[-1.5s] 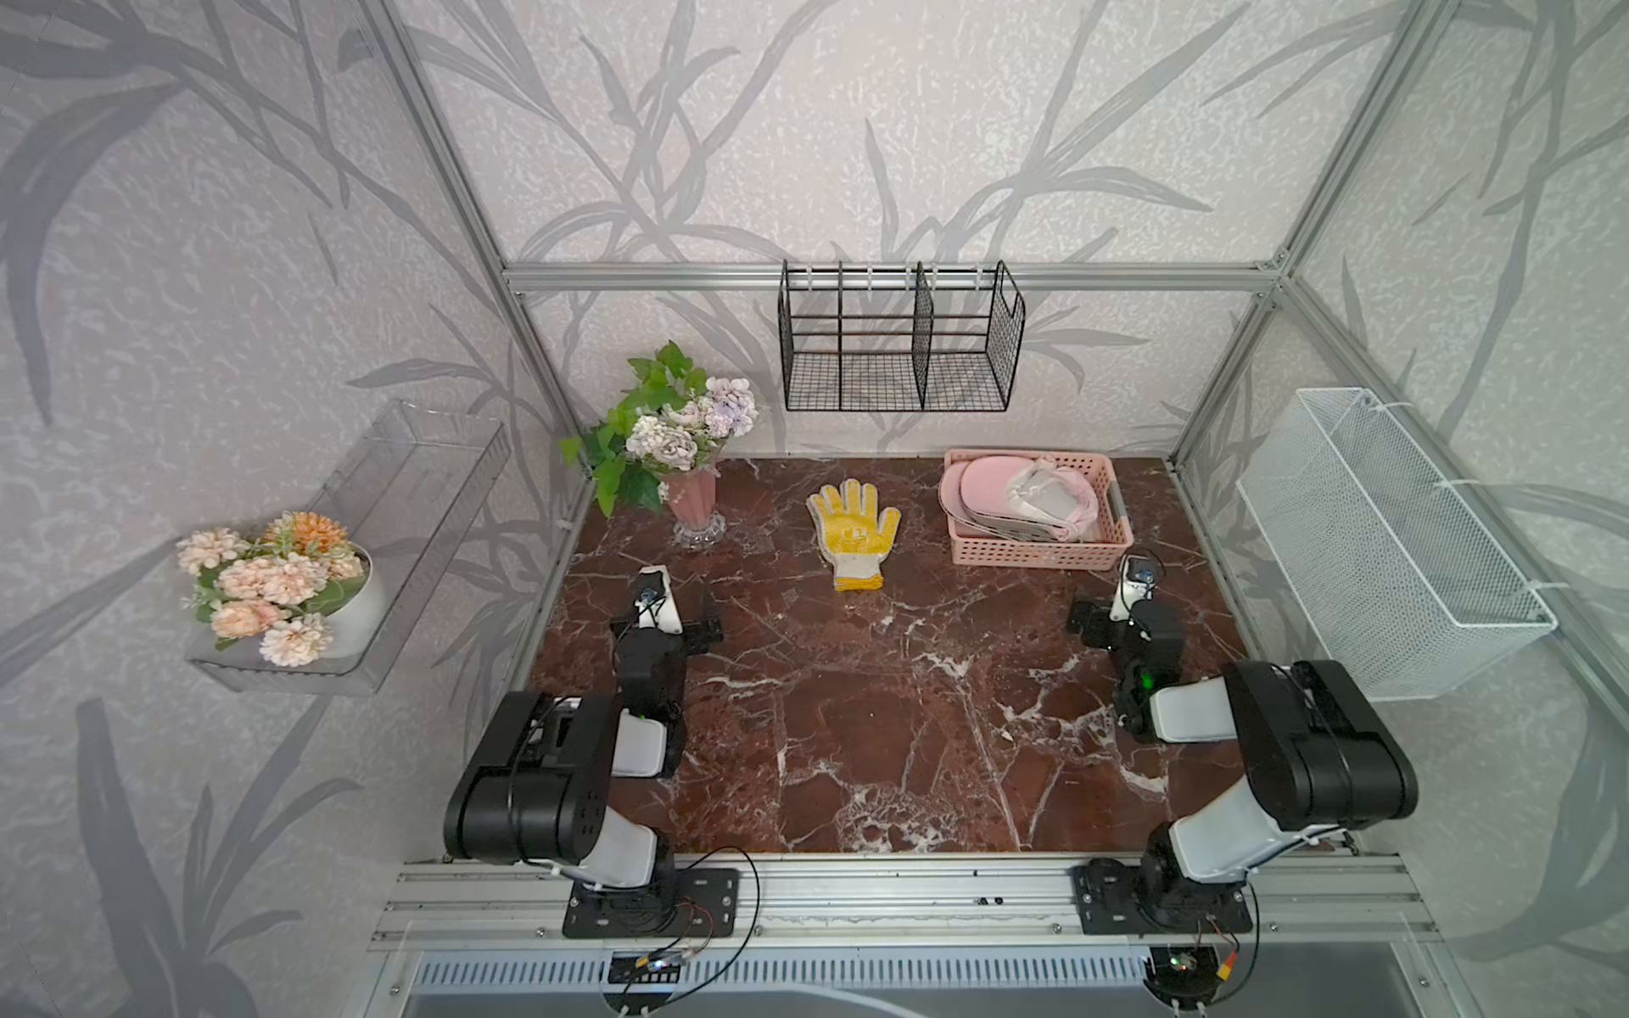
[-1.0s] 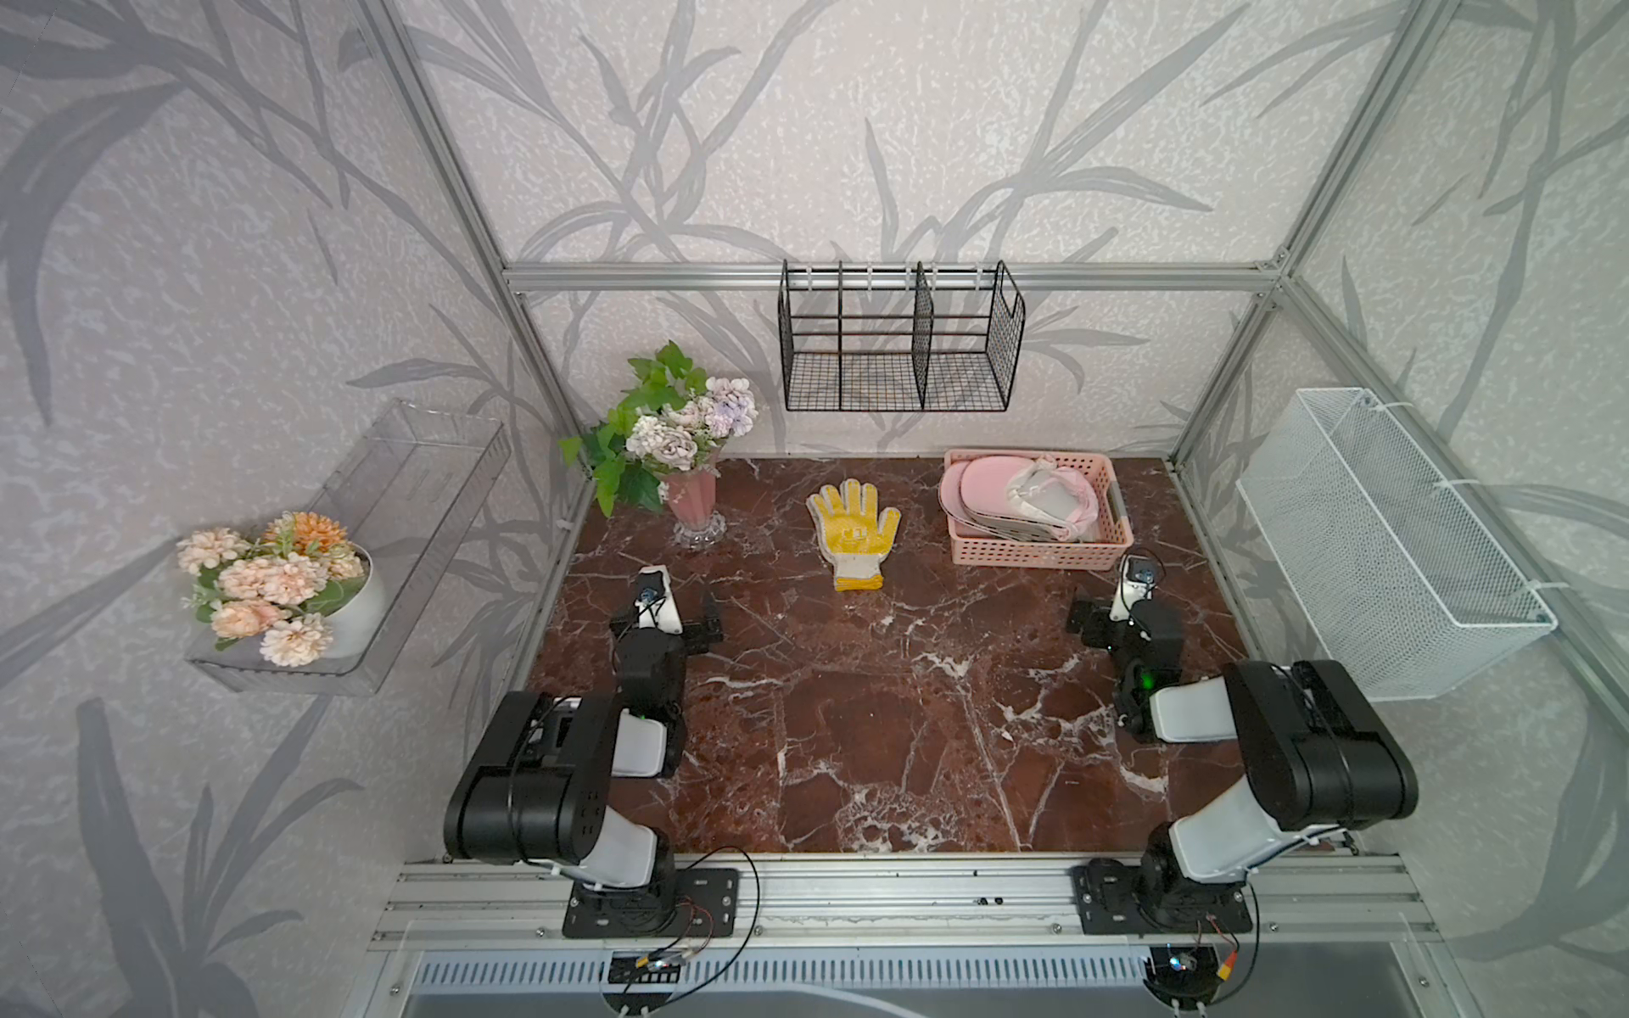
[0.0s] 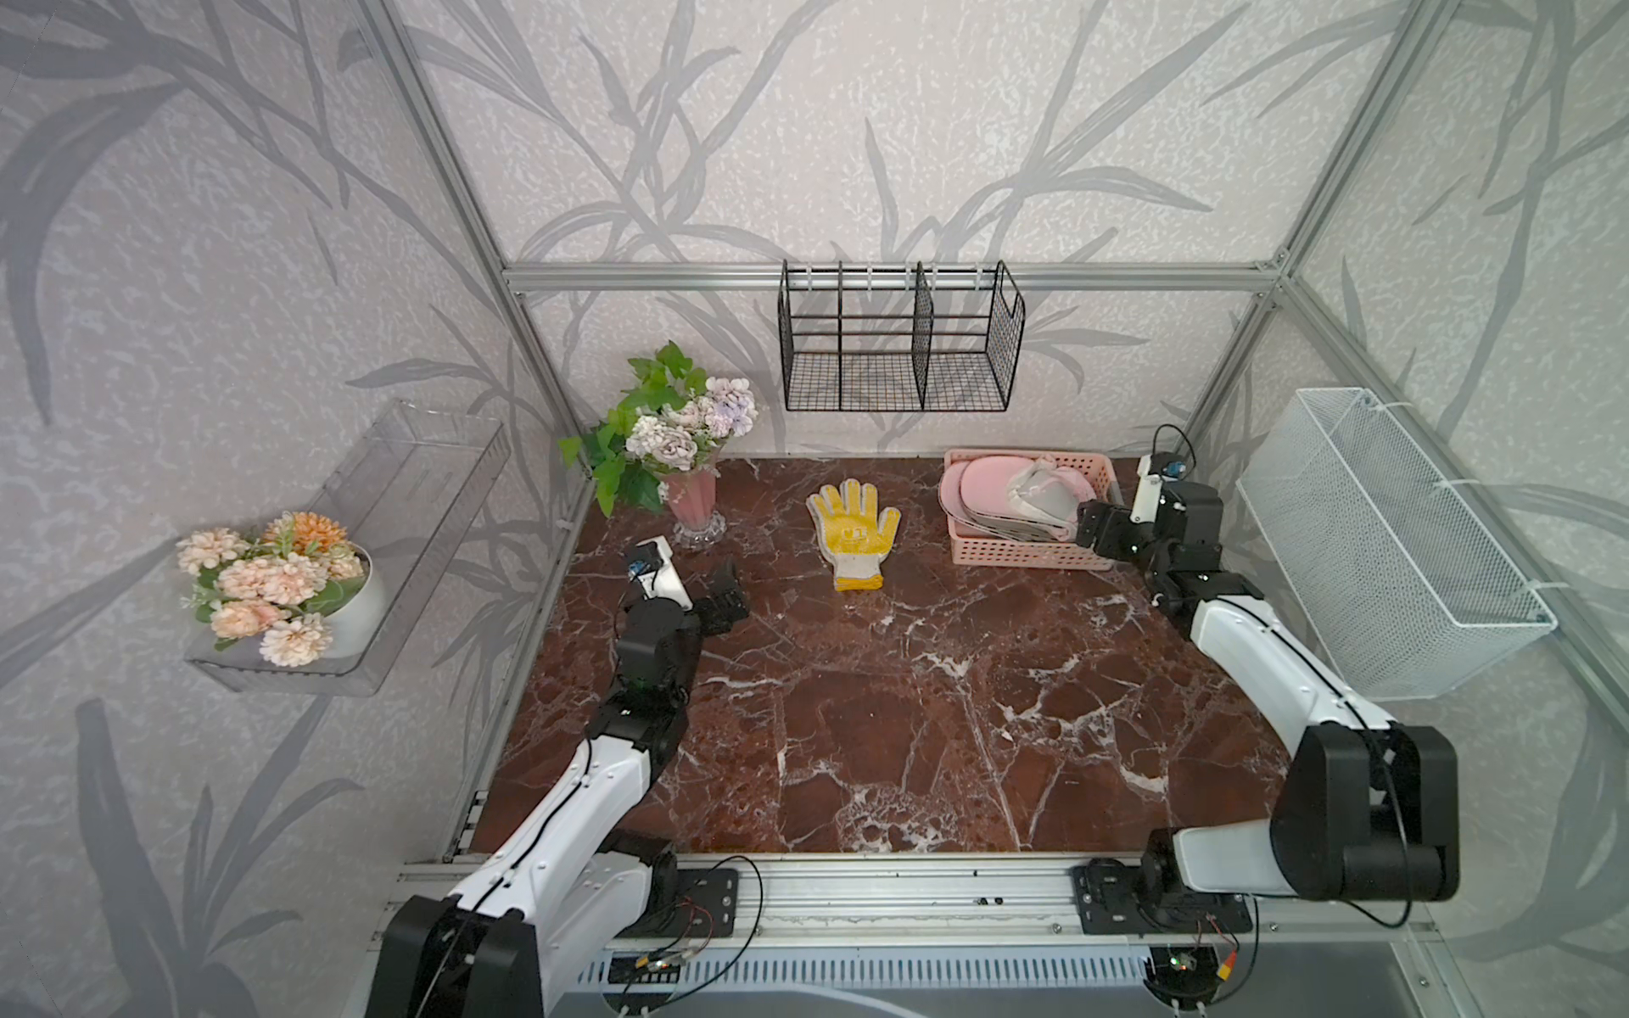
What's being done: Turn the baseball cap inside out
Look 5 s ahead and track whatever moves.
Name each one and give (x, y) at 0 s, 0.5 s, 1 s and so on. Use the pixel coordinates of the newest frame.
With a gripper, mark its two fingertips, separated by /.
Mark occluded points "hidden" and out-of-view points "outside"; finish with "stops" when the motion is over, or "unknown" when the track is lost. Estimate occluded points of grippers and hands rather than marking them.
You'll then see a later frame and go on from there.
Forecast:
pink baseball cap: (1028, 494) (1028, 494) (1028, 494) (1029, 489) (1030, 482) (993, 506) (961, 536) (955, 558) (951, 581) (944, 592) (929, 607)
robot's left gripper: (666, 577)/(728, 560) (698, 588)/(758, 579) (702, 590)/(761, 582) (719, 582)/(778, 579) (829, 553)/(883, 591) (888, 560)/(934, 614) (911, 574)/(929, 597) (922, 599)/(924, 601) (909, 619)/(910, 621) (911, 620)/(913, 623) (869, 580)/(908, 640)
robot's right gripper: (1080, 504)/(1133, 516) (1064, 490)/(1094, 503) (1066, 500)/(1071, 502) (1079, 467)/(1080, 467) (1069, 445)/(1070, 445) (1006, 506)/(1007, 506) (976, 541)/(977, 541) (967, 561)/(994, 560) (940, 604)/(967, 567) (934, 607)/(941, 595) (946, 612)/(946, 610)

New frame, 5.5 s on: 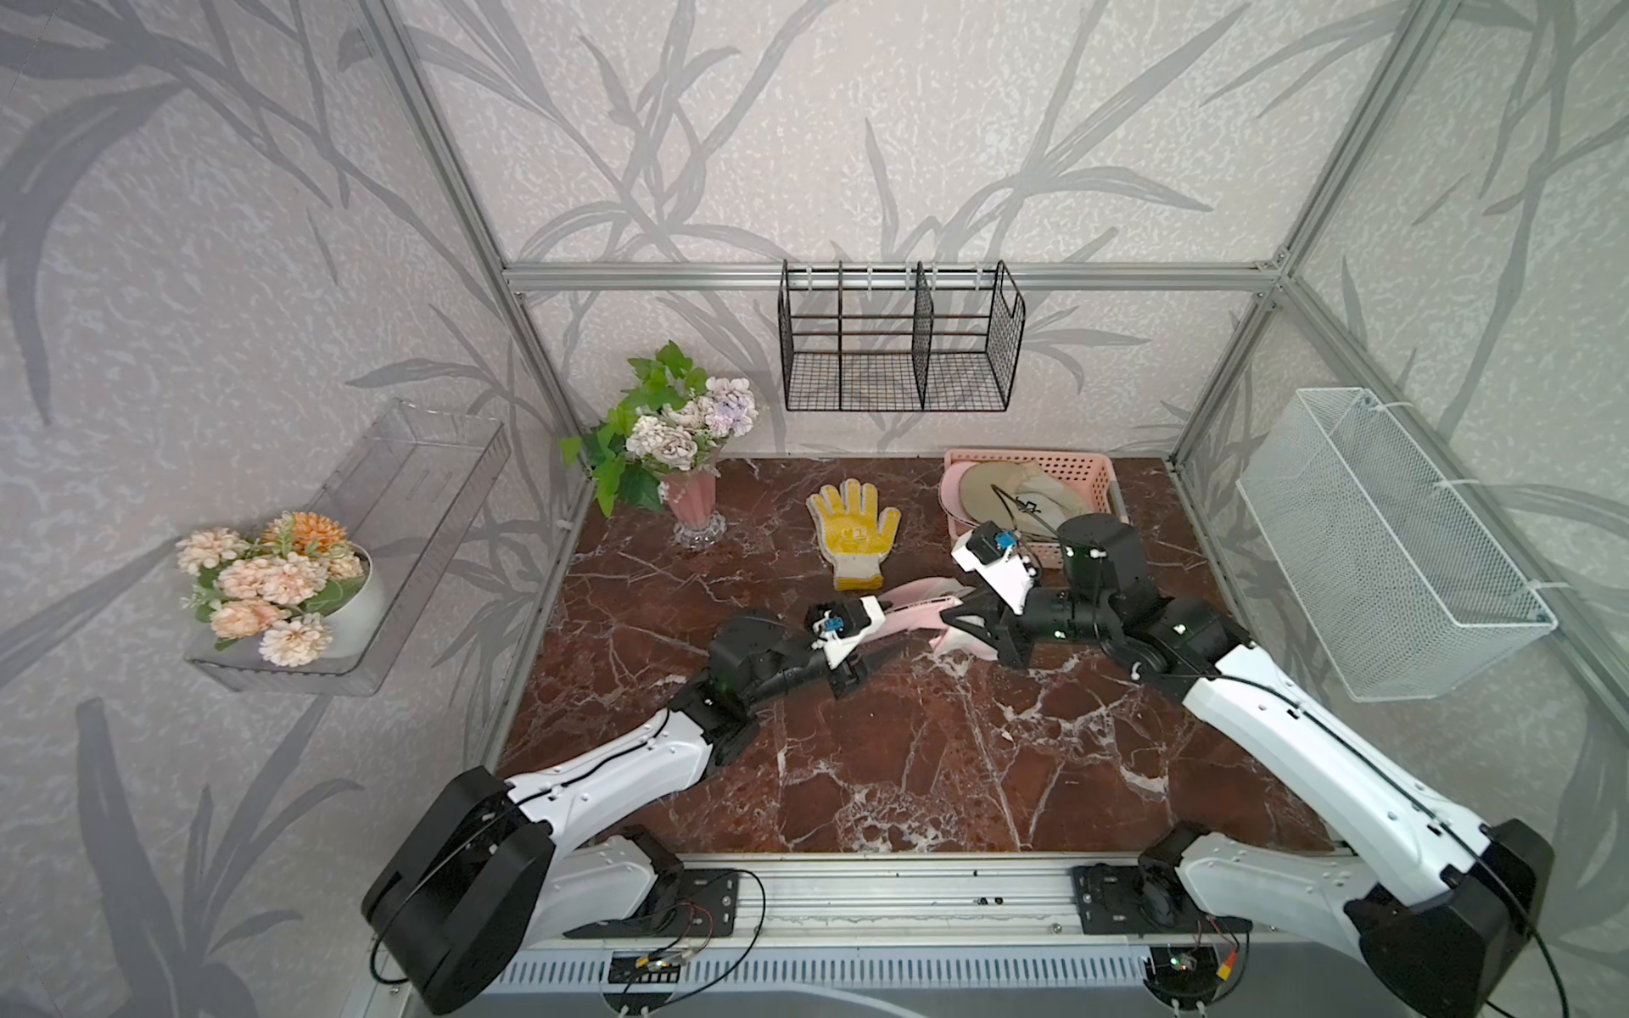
pink baseball cap: (926, 613) (926, 621) (926, 621) (928, 629) (935, 633) (939, 640) (932, 646) (927, 644) (925, 641) (914, 633) (904, 626)
robot's left gripper: (889, 607)/(907, 642) (899, 631)/(901, 634) (898, 631)/(899, 633) (901, 649)/(903, 651) (899, 646)/(900, 647) (908, 646)/(910, 647) (900, 645)/(902, 645) (902, 642)/(905, 642) (904, 640)/(906, 640) (903, 637)/(905, 637) (864, 616)/(866, 616)
robot's right gripper: (941, 617)/(942, 615) (935, 618)/(944, 603) (941, 584)/(969, 566) (958, 576)/(991, 563) (983, 577)/(1011, 570) (997, 592)/(1035, 585) (958, 650)/(980, 634) (934, 664)/(947, 660) (933, 647)/(960, 644) (930, 644)/(934, 644) (930, 638)/(931, 638)

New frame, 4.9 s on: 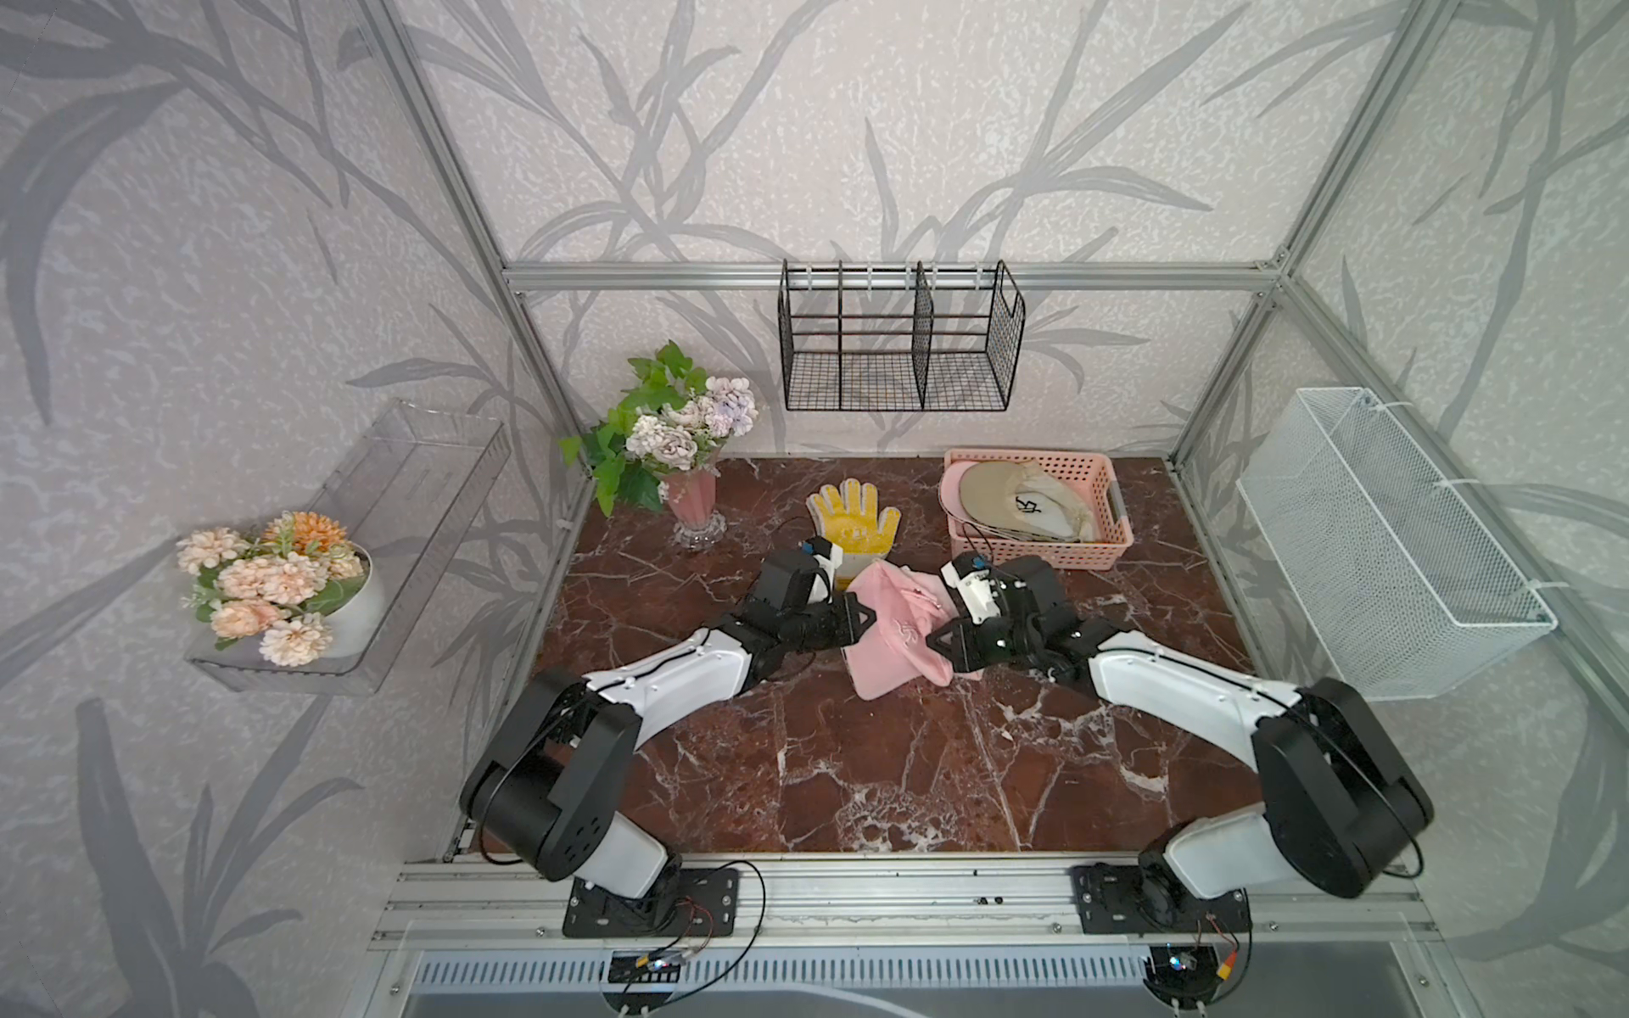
pink baseball cap: (904, 626) (909, 626) (899, 618) (879, 589) (881, 593) (892, 594) (904, 596) (906, 634) stops
robot's left gripper: (867, 617)/(870, 616) (862, 624)/(864, 624) (861, 622)/(862, 621) (844, 589)/(845, 587) (846, 600)/(846, 597) (838, 618)/(853, 568) (800, 546)/(861, 560) (879, 550)/(905, 599) (898, 601)/(900, 605) (888, 599)/(890, 603) (891, 552)/(913, 604)
robot's right gripper: (925, 642)/(925, 642) (972, 629)/(972, 629) (949, 638)/(970, 629) (888, 676)/(914, 630) (875, 646)/(895, 620) (901, 599)/(903, 597) (936, 582)/(939, 580) (932, 608)/(934, 606) (931, 613)/(939, 604) (938, 608)/(943, 601) (945, 612)/(946, 610)

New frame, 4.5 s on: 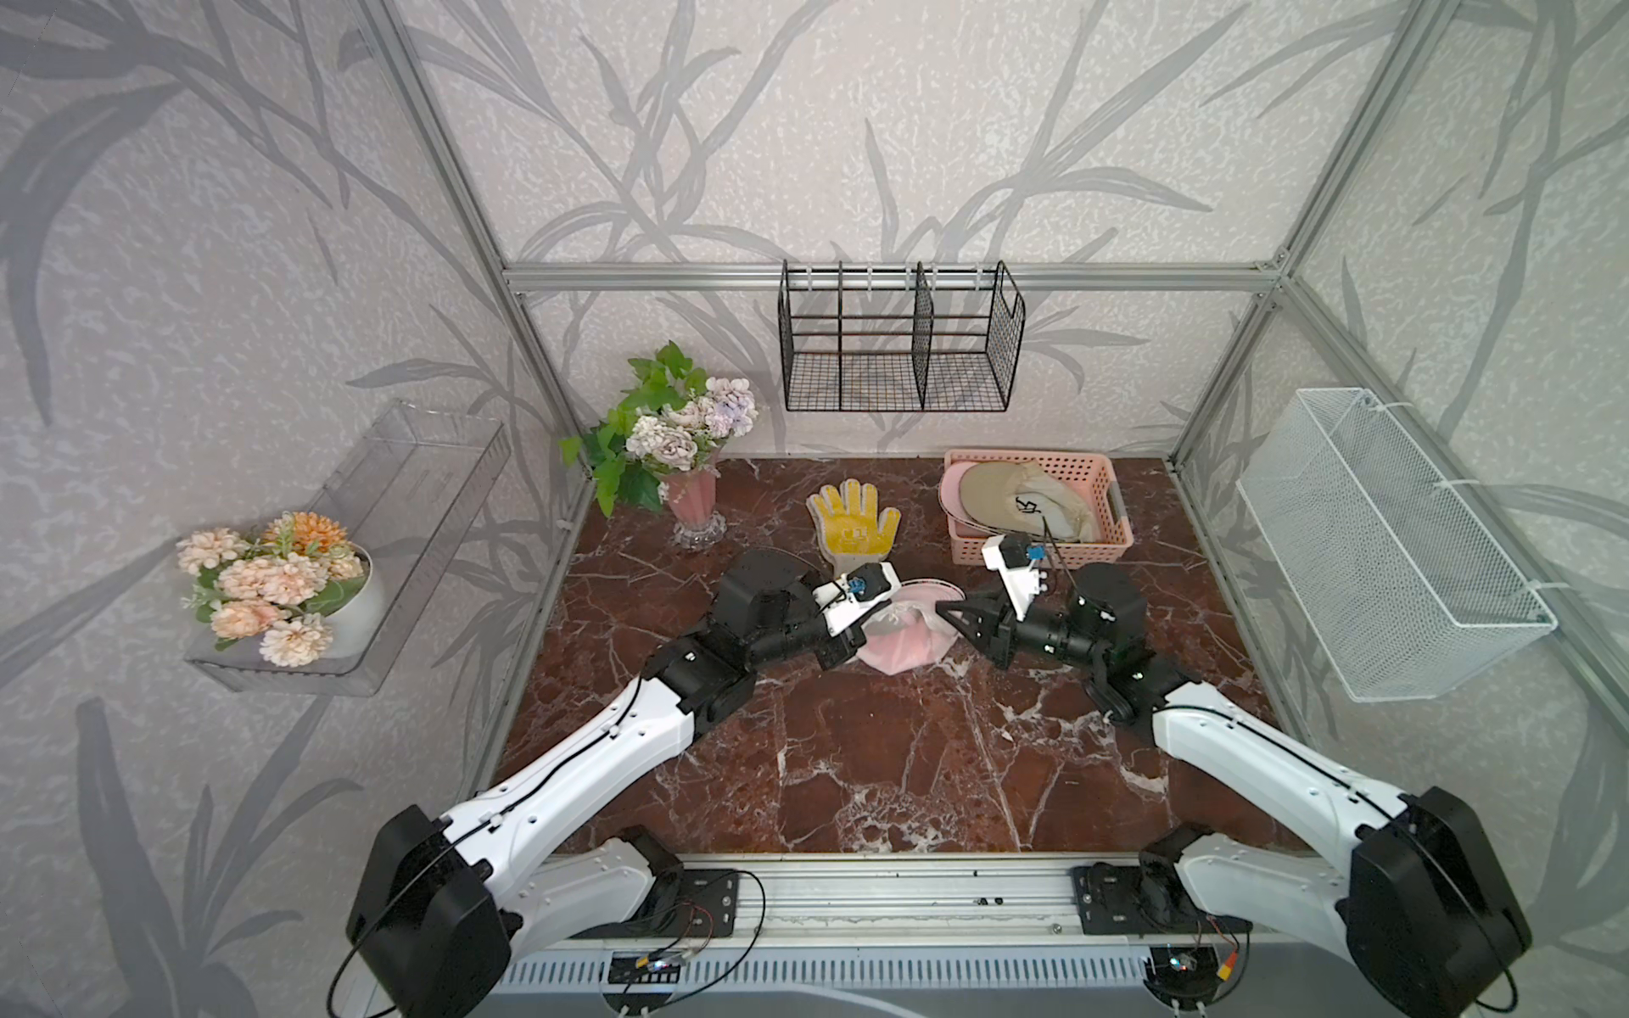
pink baseball cap: (906, 626) (906, 635) (906, 643) (905, 639) (904, 626) (899, 613) (894, 614) (892, 609) (893, 601) stops
robot's left gripper: (888, 599)/(890, 603) (891, 552)/(913, 604) (906, 553)/(922, 607) (917, 594)/(917, 597) (905, 596)/(906, 599) (891, 589)/(891, 592) (887, 577)/(888, 580) (880, 573)/(882, 576) (883, 565)/(885, 567) (885, 564)/(887, 566) (888, 544)/(890, 546)
robot's right gripper: (938, 608)/(943, 601) (945, 612)/(946, 610) (938, 614)/(940, 612) (943, 611)/(945, 609) (930, 620)/(942, 600) (930, 633)/(942, 611) (923, 655)/(928, 638) (928, 623)/(929, 623) (948, 568)/(957, 566) (957, 563)/(963, 563) (951, 595)/(971, 590)

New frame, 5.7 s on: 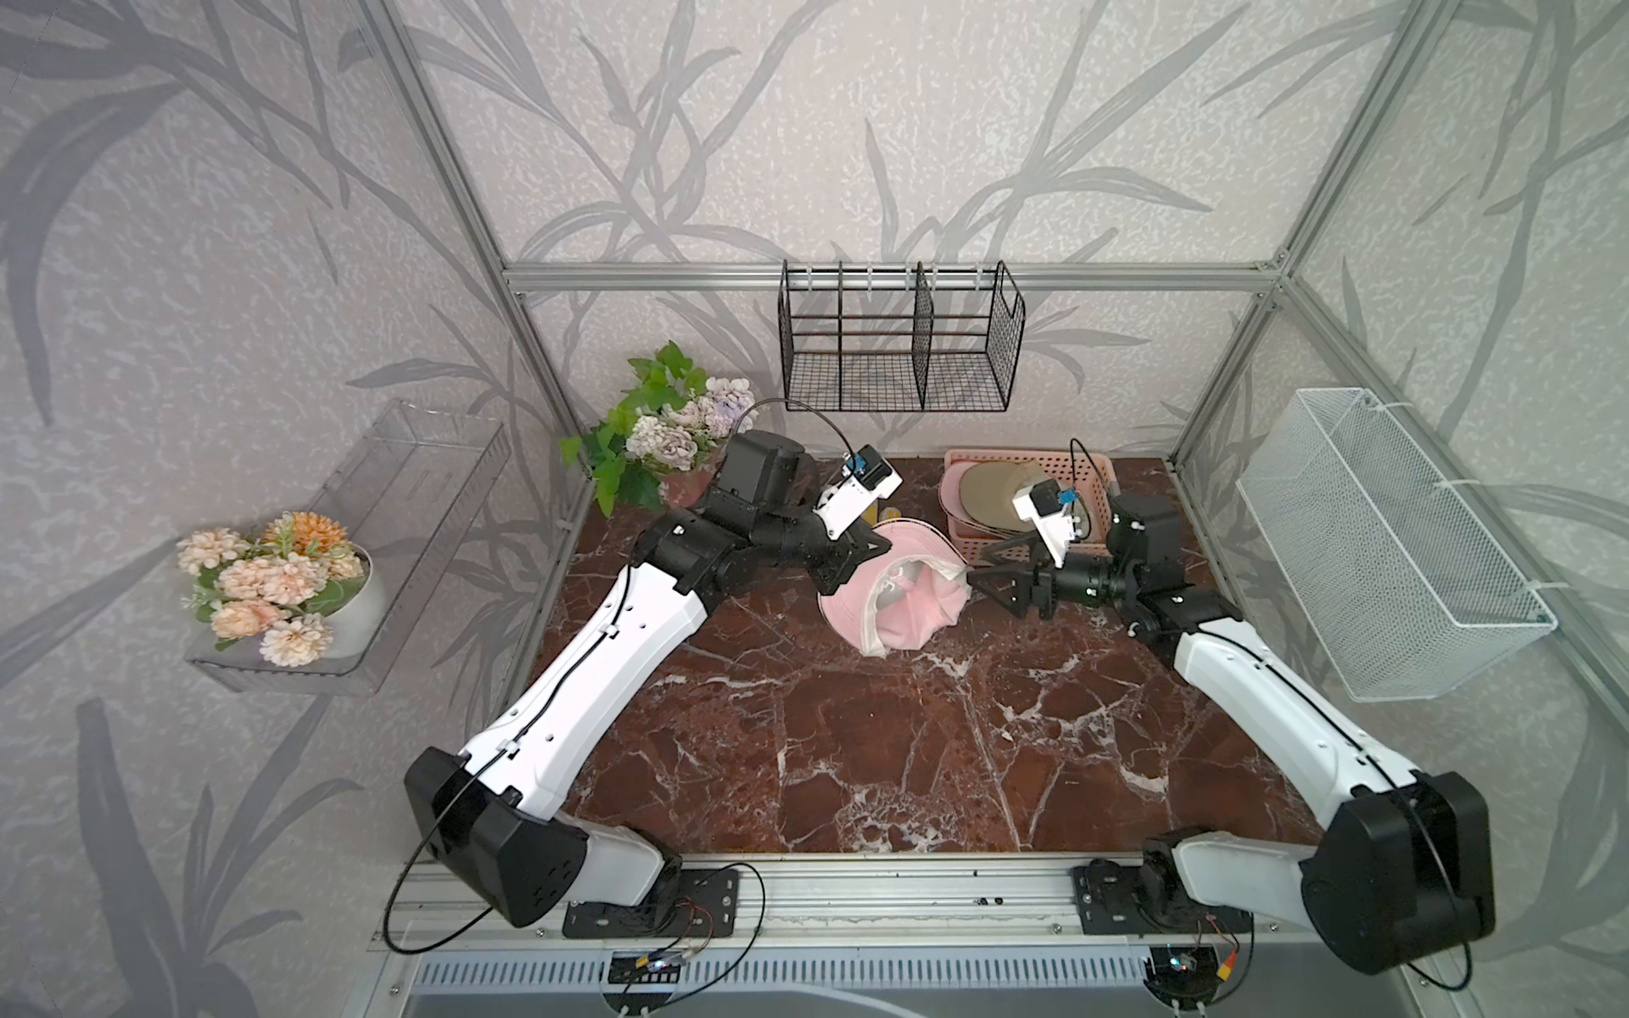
pink baseball cap: (896, 585) (896, 585) (890, 580) (888, 578) (897, 571) (907, 570) (915, 560) (906, 545) (910, 543) (913, 545) (908, 578)
robot's left gripper: (886, 543)/(888, 546) (886, 542)/(888, 545) (877, 531)/(878, 533) (875, 528)/(877, 530) (881, 525)/(883, 527) (880, 522)/(882, 524) (873, 516)/(876, 517) (854, 511)/(856, 511) (856, 512)/(858, 511) (870, 496)/(872, 496) (875, 517)/(877, 519)
robot's right gripper: (968, 579)/(981, 555) (946, 611)/(949, 587) (934, 636)/(932, 614) (931, 619)/(931, 619) (969, 551)/(970, 551) (982, 566)/(995, 568) (980, 583)/(1015, 578) (951, 630)/(982, 594) (922, 627)/(948, 595) (903, 627)/(905, 621) (891, 688)/(895, 665)

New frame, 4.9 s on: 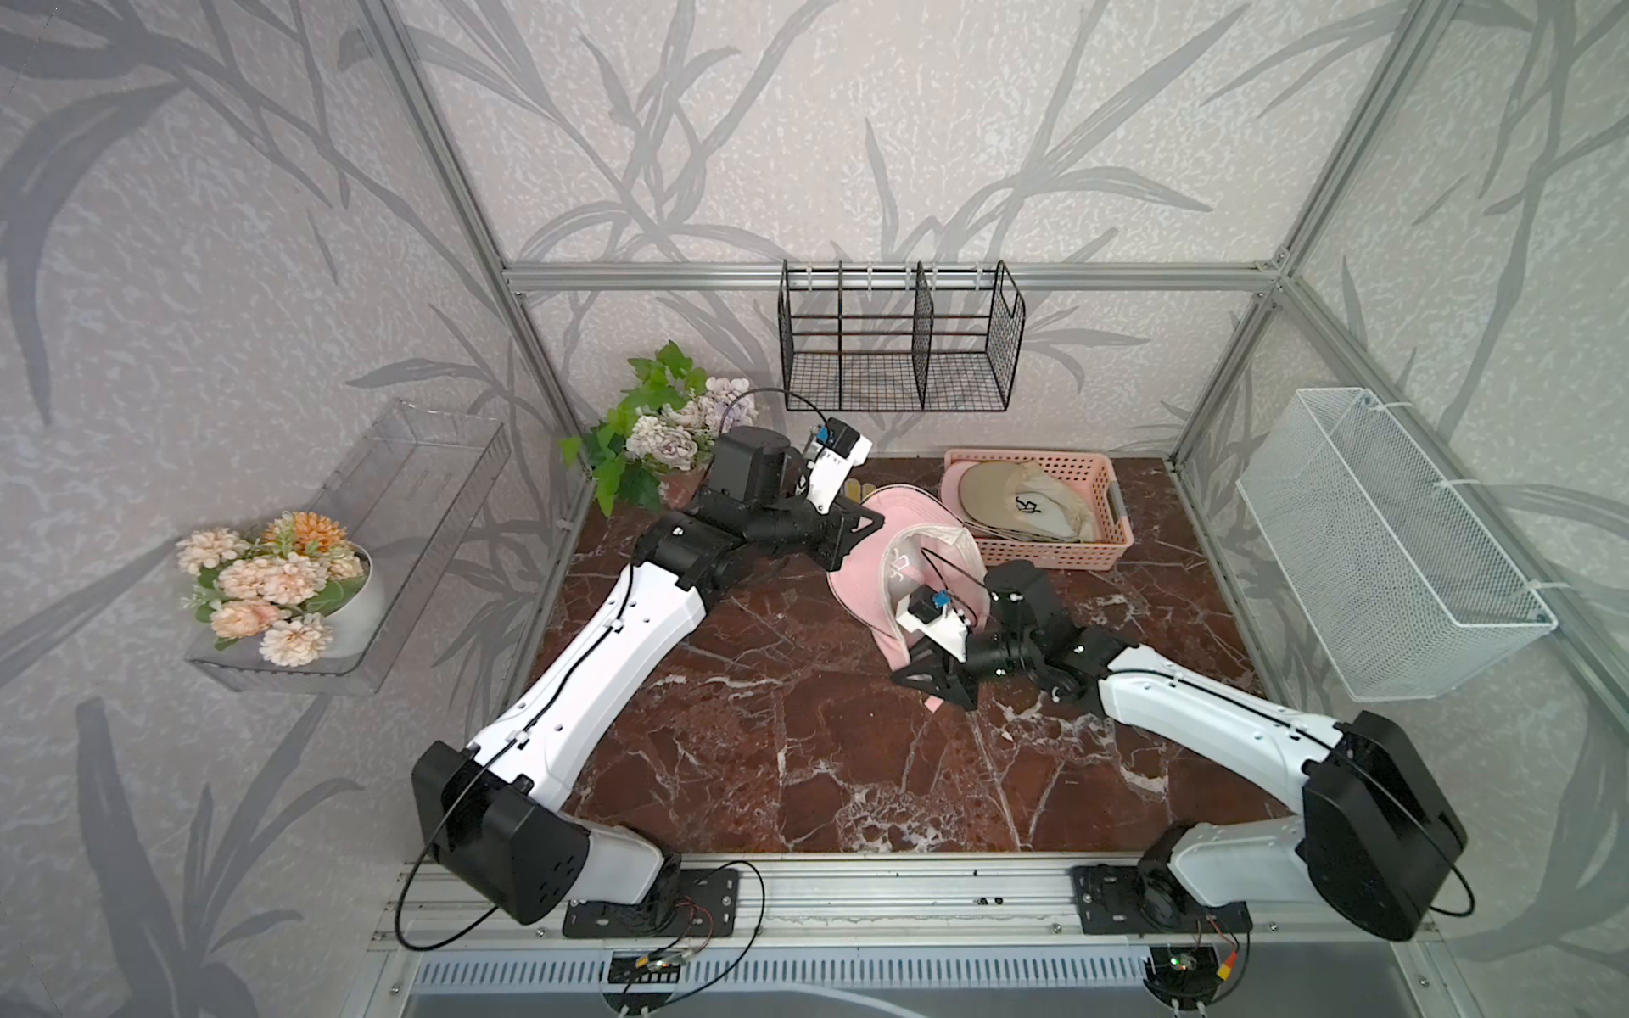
robot's right gripper: (890, 681)/(891, 671) (916, 619)/(938, 586) (901, 575)/(905, 572) (907, 555)/(911, 552) (954, 537)/(954, 536) (956, 568)/(959, 567) (935, 615)/(938, 614) (901, 600)/(904, 597) (871, 617)/(873, 615) (955, 595)/(958, 593) (921, 588)/(960, 565)

